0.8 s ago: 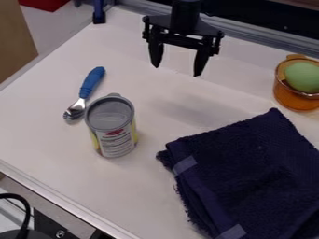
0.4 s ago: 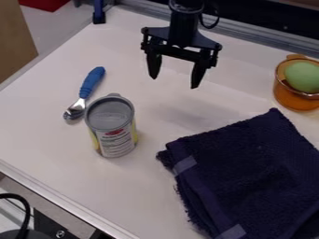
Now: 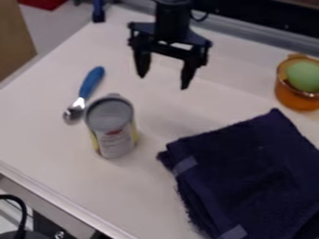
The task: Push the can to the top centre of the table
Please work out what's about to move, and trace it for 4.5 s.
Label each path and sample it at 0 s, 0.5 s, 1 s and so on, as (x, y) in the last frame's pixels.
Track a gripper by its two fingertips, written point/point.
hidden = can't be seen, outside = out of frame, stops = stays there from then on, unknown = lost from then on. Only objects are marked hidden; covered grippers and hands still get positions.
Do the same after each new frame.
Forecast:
tin can with yellow and white label: (112, 126) (112, 126) (112, 126) (114, 121) (124, 101) (159, 84) (183, 68) (193, 56) (195, 54) (195, 54)
black robot gripper: (142, 77)/(183, 89) (88, 104)/(128, 119) (67, 130)/(104, 147) (72, 133)/(108, 150) (89, 115)/(122, 130) (127, 97)/(159, 110) (154, 82)/(187, 93) (167, 71)/(199, 79) (161, 73)/(195, 81) (150, 78)/(186, 86)

